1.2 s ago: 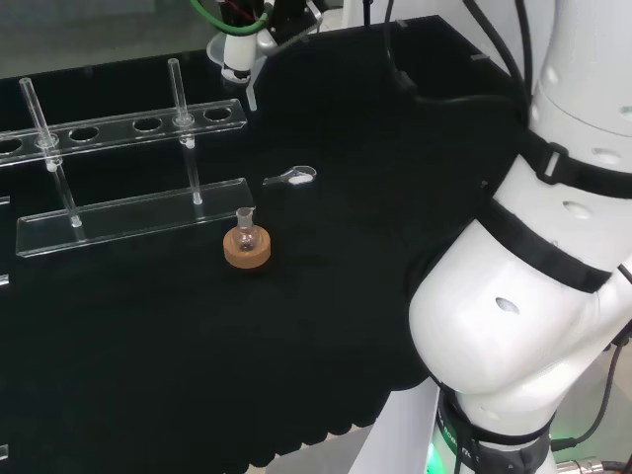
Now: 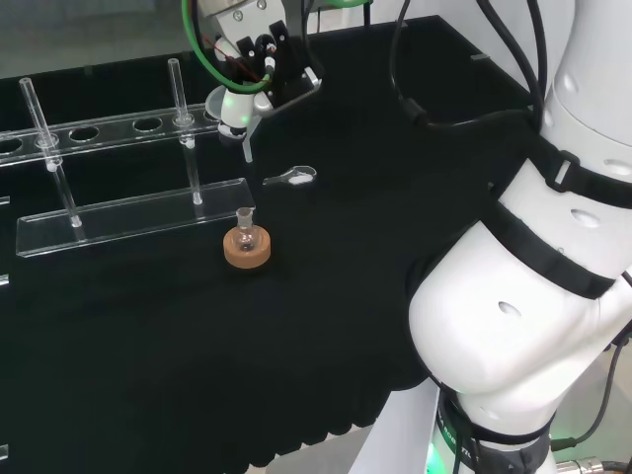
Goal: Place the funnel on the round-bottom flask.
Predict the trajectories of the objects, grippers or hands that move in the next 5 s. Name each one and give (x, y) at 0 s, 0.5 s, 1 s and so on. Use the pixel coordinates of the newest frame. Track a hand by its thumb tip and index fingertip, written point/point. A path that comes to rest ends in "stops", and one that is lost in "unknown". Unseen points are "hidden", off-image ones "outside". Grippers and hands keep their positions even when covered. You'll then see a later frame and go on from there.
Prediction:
translucent plastic funnel: (237, 117) (238, 129) (239, 144) (241, 156) (238, 164) (236, 171) (236, 177) (237, 182) (240, 186) (241, 192) (239, 195)
white robot hand: (231, 136)/(240, 115) (232, 150)/(241, 128) (233, 165)/(242, 143) (235, 178)/(244, 155) (232, 184)/(242, 163) (230, 190)/(240, 169) (230, 195)/(240, 174) (231, 200)/(241, 179) (235, 203)/(245, 183) (235, 208)/(245, 187) (233, 211)/(243, 190)

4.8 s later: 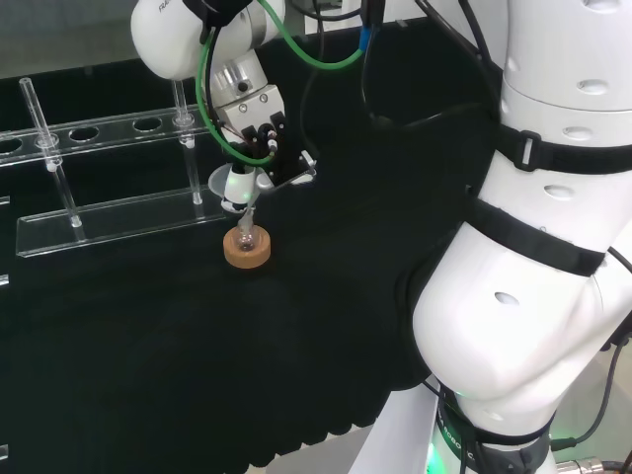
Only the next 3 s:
white robot hand: (233, 210)/(243, 190) (234, 211)/(244, 190) (233, 211)/(244, 189) (232, 211)/(244, 189) (231, 210)/(244, 187) (230, 202)/(245, 180) (229, 195)/(246, 173)

